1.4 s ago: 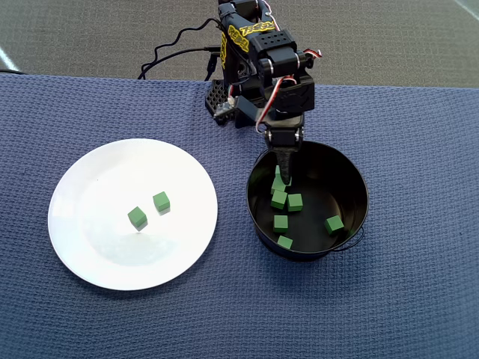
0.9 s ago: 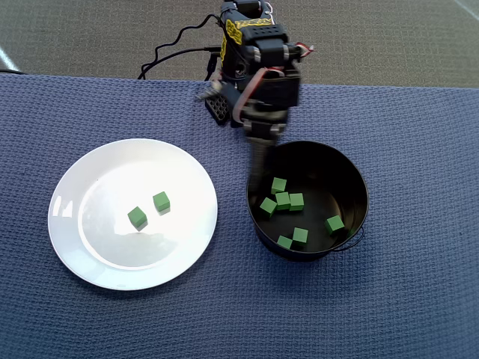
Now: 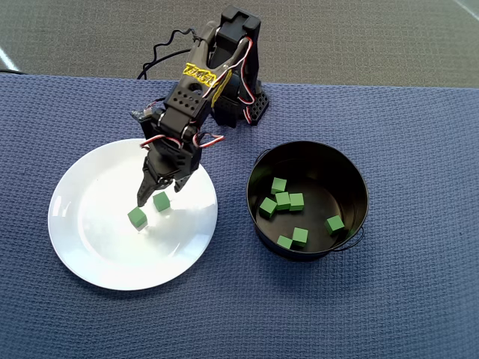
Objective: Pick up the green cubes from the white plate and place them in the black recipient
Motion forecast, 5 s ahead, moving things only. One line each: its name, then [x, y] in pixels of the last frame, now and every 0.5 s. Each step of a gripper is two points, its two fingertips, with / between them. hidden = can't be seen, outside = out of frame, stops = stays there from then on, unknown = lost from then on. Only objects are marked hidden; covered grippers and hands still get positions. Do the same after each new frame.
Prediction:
green cube: [162, 201] [162, 201] [162, 201] [162, 201] [164, 196] [195, 174] [282, 182] [287, 213] [290, 232] stops
gripper: [175, 195]/[151, 206] [172, 196]/[147, 205] [169, 200]/[150, 207] [168, 201]/[158, 205] [169, 197]/[166, 198] [194, 169]/[192, 170] [285, 182]/[284, 183] [284, 190]/[280, 211] [171, 200]/[155, 208] [147, 200]/[141, 215] [132, 212]/[135, 228]

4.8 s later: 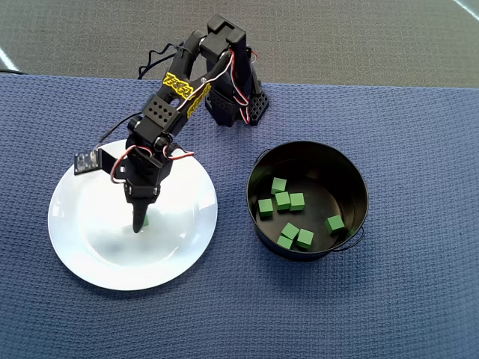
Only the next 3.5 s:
green cube: [141, 218] [141, 218] [159, 205] [203, 186] [288, 180] [301, 210] [304, 215] [304, 215]
gripper: [132, 209]/[133, 225] [134, 216]/[136, 228] [130, 217]/[130, 220] [200, 184]/[200, 186] [283, 182]/[284, 184] [288, 187]/[301, 211] [249, 138]/[249, 138] [231, 141]/[231, 141]

